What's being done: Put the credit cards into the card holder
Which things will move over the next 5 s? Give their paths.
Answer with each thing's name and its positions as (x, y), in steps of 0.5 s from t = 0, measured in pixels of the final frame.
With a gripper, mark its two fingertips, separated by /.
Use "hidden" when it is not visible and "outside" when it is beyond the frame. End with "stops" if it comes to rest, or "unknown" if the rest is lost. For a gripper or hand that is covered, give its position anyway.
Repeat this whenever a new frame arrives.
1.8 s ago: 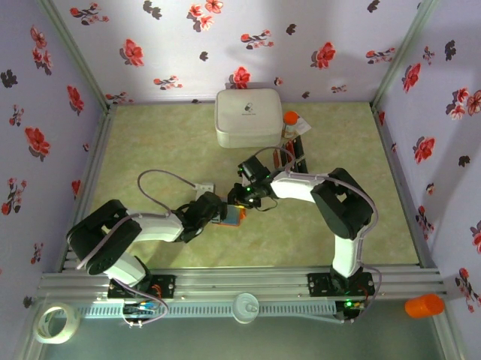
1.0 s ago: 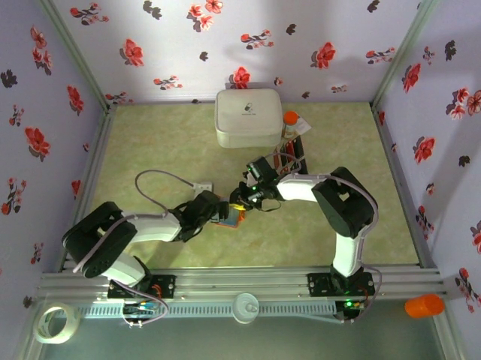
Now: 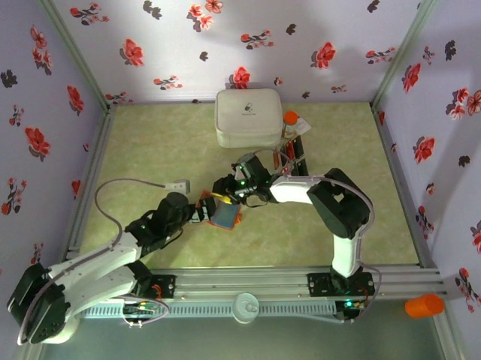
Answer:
robot's left gripper: (187, 202)/(211, 200) (175, 205)/(200, 201) (175, 214)/(200, 210) (177, 213)/(202, 210) (177, 212)/(202, 209) (177, 211)/(203, 207) (183, 202)/(208, 199) (190, 207)/(214, 205) (187, 212)/(212, 210) stops
robot's right gripper: (212, 193)/(219, 198) (207, 193)/(213, 198) (206, 192)/(213, 197) (211, 192)/(218, 196) (233, 213)/(247, 212) (249, 212)/(249, 212) (252, 209)/(252, 209) (251, 208)/(252, 207) (249, 209)/(256, 207) (269, 183)/(278, 182) (284, 173)/(292, 171)

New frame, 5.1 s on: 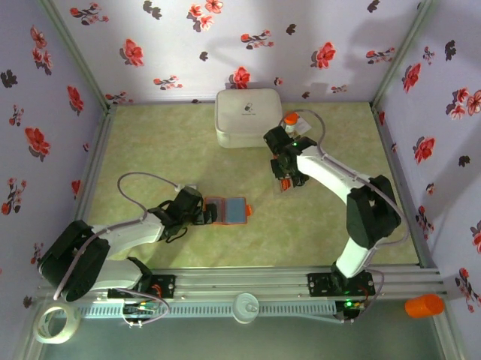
red VIP credit card: (285, 178) (285, 178) (285, 178) (285, 178) (270, 181) (242, 186) (236, 192) (230, 198) stops
robot's right gripper: (284, 173)/(291, 171) (285, 176)/(292, 174) (284, 177)/(288, 176) (285, 175)/(285, 175) (281, 167)/(281, 167) (247, 183)/(248, 183) (239, 197)/(239, 197) (235, 198)/(235, 199) stops

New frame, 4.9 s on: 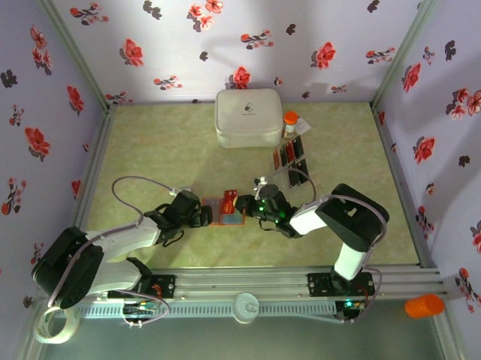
red VIP credit card: (229, 202) (229, 200) (229, 200) (227, 201) (225, 202) (225, 206) (225, 209) (224, 210) stops
robot's right gripper: (235, 201)/(235, 201) (235, 199)/(235, 199) (234, 200)/(235, 200) (232, 200)/(233, 200) (231, 201)/(231, 201) (231, 206)/(231, 206) (230, 208)/(231, 208) (232, 210)/(232, 210) (229, 211)/(229, 211) stops

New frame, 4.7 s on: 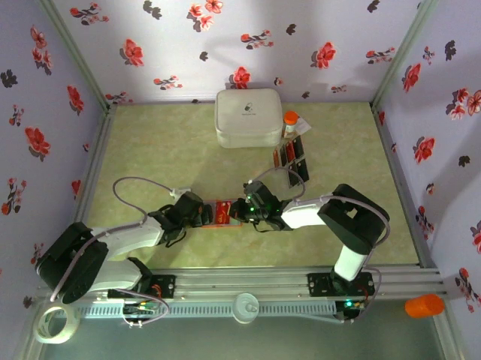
red VIP credit card: (223, 213) (222, 213) (220, 214) (217, 214) (213, 216) (215, 217) (215, 216) (223, 214) (227, 214) stops
robot's right gripper: (230, 212)/(230, 212) (227, 213)/(228, 213) (227, 213)/(228, 213) (225, 213)/(225, 213) (218, 215)/(221, 216) (230, 208)/(240, 208) (237, 211)/(248, 210) (250, 208)/(250, 208) (251, 206)/(256, 205) (238, 204)/(239, 204) (231, 207)/(231, 207)

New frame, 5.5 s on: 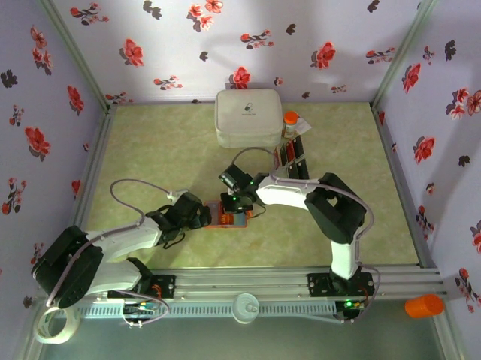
orange card holder: (227, 214) (225, 214) (225, 214) (225, 214) (220, 215) (218, 215) (217, 215) (217, 215) (217, 215) (222, 215) (229, 214)
red VIP credit card: (226, 214) (224, 213) (224, 213) (224, 213) (218, 214) (215, 214) (214, 214) (214, 214) (213, 214) (218, 214) (225, 213)
robot's left gripper: (180, 219)/(205, 214) (179, 219)/(205, 214) (179, 219)/(205, 214) (179, 219)/(204, 214) (179, 219)/(204, 214) (179, 218)/(204, 213) (173, 219)/(198, 209) (166, 218)/(191, 209) (166, 217)/(192, 209) (172, 211)/(197, 204) (182, 211)/(208, 207)
robot's right gripper: (226, 210)/(227, 210) (223, 209)/(223, 209) (232, 210)/(232, 210) (232, 212)/(233, 212) (227, 213)/(228, 213) (222, 213)/(222, 213) (222, 214)/(222, 214) (223, 210)/(223, 210) (234, 207)/(244, 205) (252, 207)/(252, 207) (257, 204)/(262, 204)

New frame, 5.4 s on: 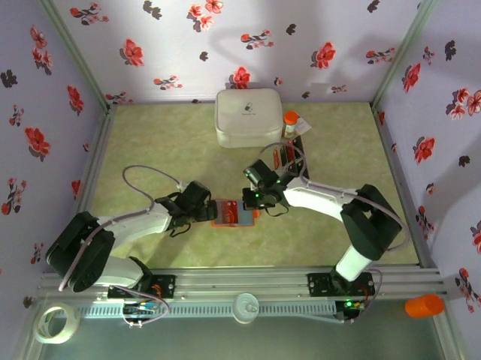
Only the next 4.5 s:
red VIP credit card: (230, 212) (230, 212) (227, 213) (224, 214) (222, 214) stops
robot's right gripper: (247, 204)/(248, 204) (240, 208)/(241, 208) (236, 210)/(236, 209) (231, 210)/(232, 210) (228, 211)/(229, 211) (228, 208)/(228, 208) (228, 208)/(228, 208) (228, 212)/(229, 212) stops

